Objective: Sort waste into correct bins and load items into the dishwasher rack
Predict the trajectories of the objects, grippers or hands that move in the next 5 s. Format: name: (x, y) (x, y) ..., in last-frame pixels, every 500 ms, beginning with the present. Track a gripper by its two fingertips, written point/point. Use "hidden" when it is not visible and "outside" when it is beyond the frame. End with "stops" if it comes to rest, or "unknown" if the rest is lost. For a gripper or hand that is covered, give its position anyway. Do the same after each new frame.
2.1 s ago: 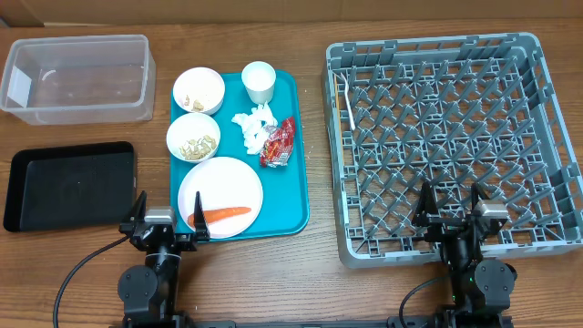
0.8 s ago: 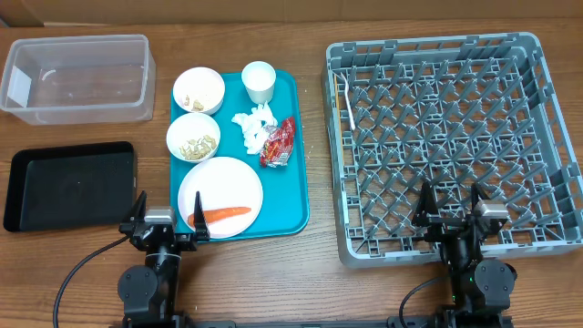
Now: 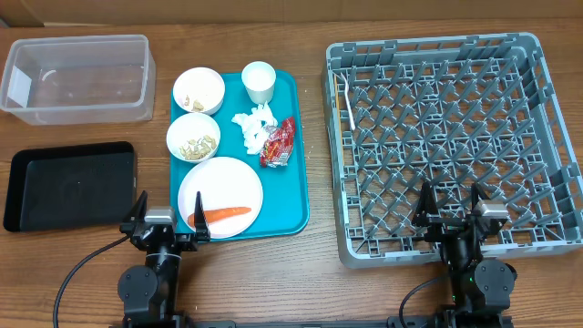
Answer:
robot's left gripper: (147, 192)/(197, 193) (183, 188)/(222, 197) (158, 185)/(202, 187) (167, 198)/(204, 179) (184, 215)/(211, 174) (212, 229)/(230, 185) (216, 225)/(232, 186) (218, 229)/(232, 191) (220, 223)/(230, 195) (215, 226)/(219, 214) (211, 226)/(213, 222)

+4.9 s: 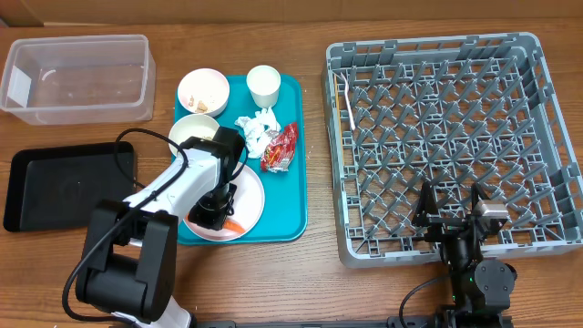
orange carrot: (215, 220) (207, 209) (129, 191) (79, 188) (82, 199) stops
robot's left gripper: (212, 225)/(214, 221) (208, 210)/(210, 205) (111, 194)/(111, 187) (67, 191)/(67, 184) (69, 217)/(74, 174) (91, 165)/(107, 120) (196, 122)/(235, 111) (204, 139)/(234, 137) (206, 144)/(235, 145) (210, 143)/(225, 144) (213, 145)/(223, 145)

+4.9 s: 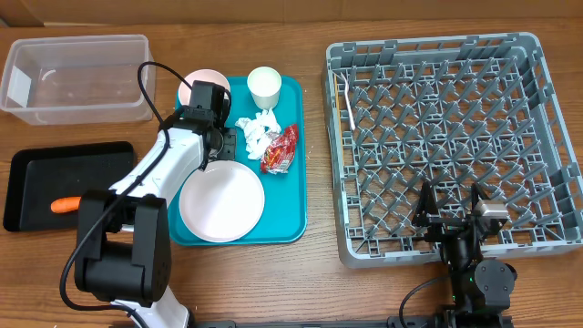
white bowl: (195, 140) (193, 135) (180, 126) (125, 141) (91, 157) (89, 168) (80, 163) (57, 163) (57, 158) (69, 161) (70, 157)
robot's left gripper: (213, 145)/(223, 145) (219, 143)/(219, 143) (213, 111)/(213, 111) (140, 116)/(141, 116) (101, 131)/(101, 131) (80, 148)/(80, 148) (69, 148)/(69, 148) (44, 152)/(44, 152) (41, 146)/(41, 146) (49, 149)/(49, 149) (48, 148)/(48, 147)

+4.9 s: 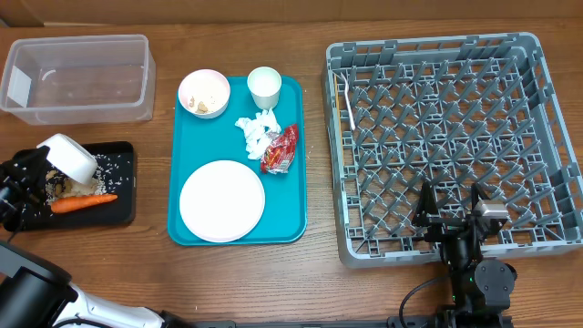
white bowl: (69, 159) (71, 153) (81, 134) (146, 123) hidden hidden (195, 141) stops
robot's left gripper: (49, 148)/(48, 148) (51, 142)/(51, 142) (59, 132)/(58, 132) (135, 90)/(135, 90) (224, 116)/(224, 116) (216, 129)/(216, 129) (215, 134)/(224, 132) (205, 88)/(235, 87) (200, 88)/(240, 96) (203, 93)/(239, 104) (193, 98)/(226, 106)

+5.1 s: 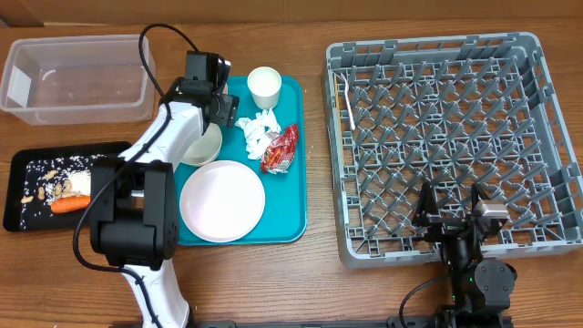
pale pink bowl: (204, 94) (204, 94) (203, 97) (203, 97) (202, 97) (200, 98) (200, 98) (200, 98) (200, 99) (200, 99) (184, 101)
robot's left gripper: (196, 98)/(227, 107) (206, 100)/(228, 106) (209, 107)/(231, 113) (212, 101)/(227, 106) (219, 103)/(223, 104) (212, 71)/(221, 72) (216, 102)/(232, 105) (210, 101)/(227, 104) (208, 102)/(225, 105) (212, 107)/(223, 109) (218, 102)/(218, 102)

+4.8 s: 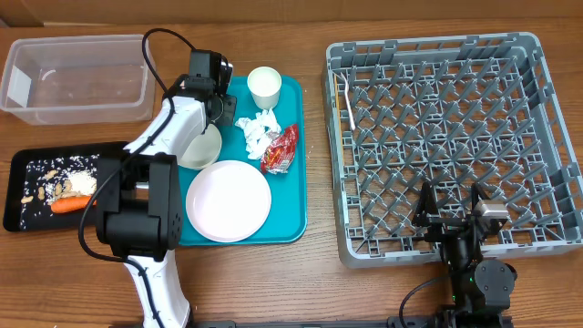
pale pink bowl: (200, 99) (166, 102) (132, 105) (75, 139) (91, 154) (95, 156) (89, 158) (94, 157) (95, 155) (102, 148) (146, 112)
robot's left gripper: (214, 107)/(221, 109) (221, 91)/(221, 91) (176, 67)/(176, 67) (77, 121)/(77, 121) (91, 145)/(91, 144) (90, 141)/(90, 140) (75, 143)/(75, 143) (82, 144)/(82, 144) (78, 143)/(78, 143) (80, 139)/(80, 139) (124, 94)/(124, 94)

